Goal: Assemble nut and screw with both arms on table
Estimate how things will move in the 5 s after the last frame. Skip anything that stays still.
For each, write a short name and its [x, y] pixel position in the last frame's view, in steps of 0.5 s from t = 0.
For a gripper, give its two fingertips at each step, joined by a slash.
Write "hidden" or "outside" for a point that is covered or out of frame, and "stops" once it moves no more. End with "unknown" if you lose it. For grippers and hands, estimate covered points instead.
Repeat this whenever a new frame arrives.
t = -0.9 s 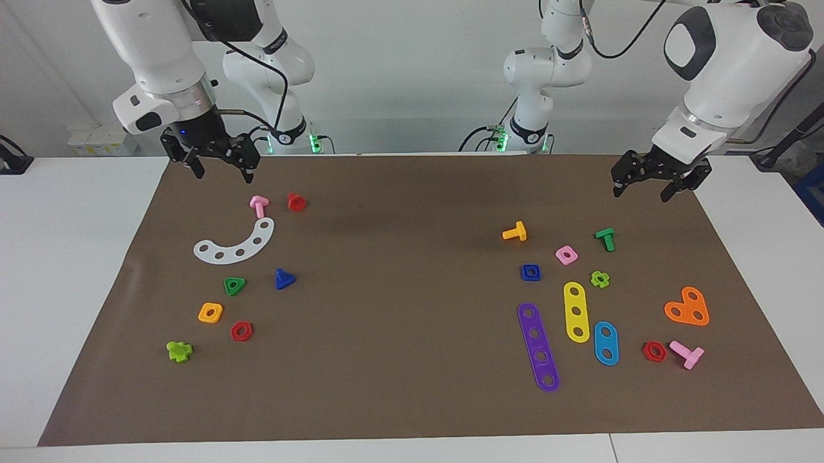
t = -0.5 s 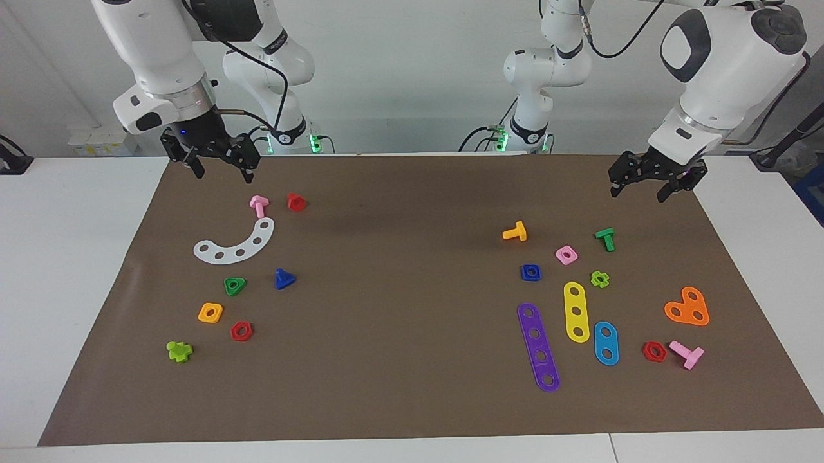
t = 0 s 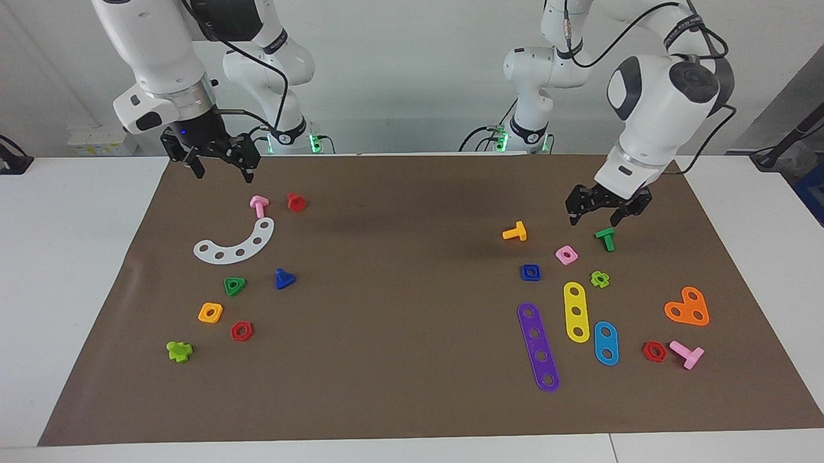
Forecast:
blue triangular-head screw: [285, 279] [285, 279] [285, 279] [285, 279] [285, 279] [287, 280] [329, 280] [385, 279] [407, 276] stops
robot's left gripper: [576, 223]/[614, 223] [549, 251]/[580, 250] [530, 267]/[559, 266] [522, 275]/[548, 274] [525, 276]/[552, 275] [531, 274]/[559, 274] [544, 275]/[571, 275] [548, 275]/[575, 275] [531, 271]/[558, 274] [529, 267]/[556, 274] [525, 264]/[552, 273]
robot's right gripper: [202, 174]/[248, 179] [216, 209]/[258, 213] [235, 250]/[272, 252] [253, 274]/[284, 275] [267, 275]/[294, 275] [277, 276]/[285, 276] [312, 277]/[319, 277] [389, 274]/[396, 275] [403, 270]/[411, 272] [361, 270]/[396, 278] [257, 248]/[297, 257]

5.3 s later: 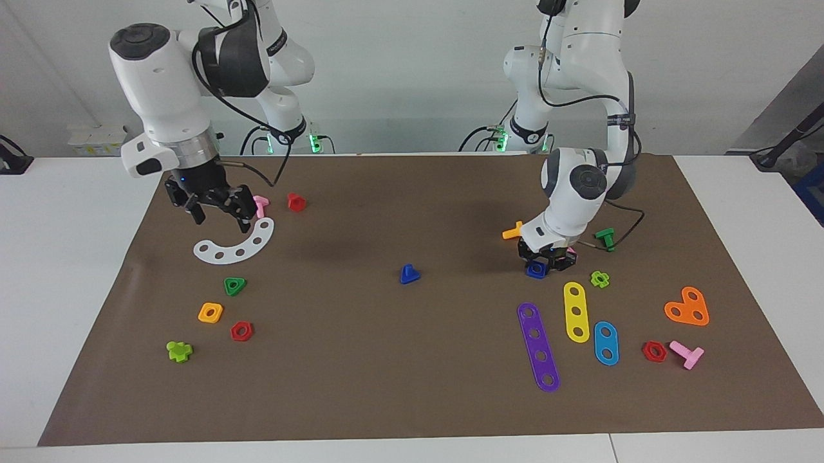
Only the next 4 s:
blue square nut: [536, 270] [522, 269] [447, 258] [411, 265] stops
robot's left gripper: [530, 266]/[546, 272] [515, 267]/[532, 269] [437, 257]/[455, 255] [401, 265]/[418, 263] [400, 267]/[417, 265] [400, 265]/[417, 263] [397, 270]/[424, 267] [459, 270]/[495, 263] [587, 211]/[627, 205]
robot's right gripper: [203, 221]/[245, 229] [185, 185]/[231, 192] [192, 177]/[238, 183] stops

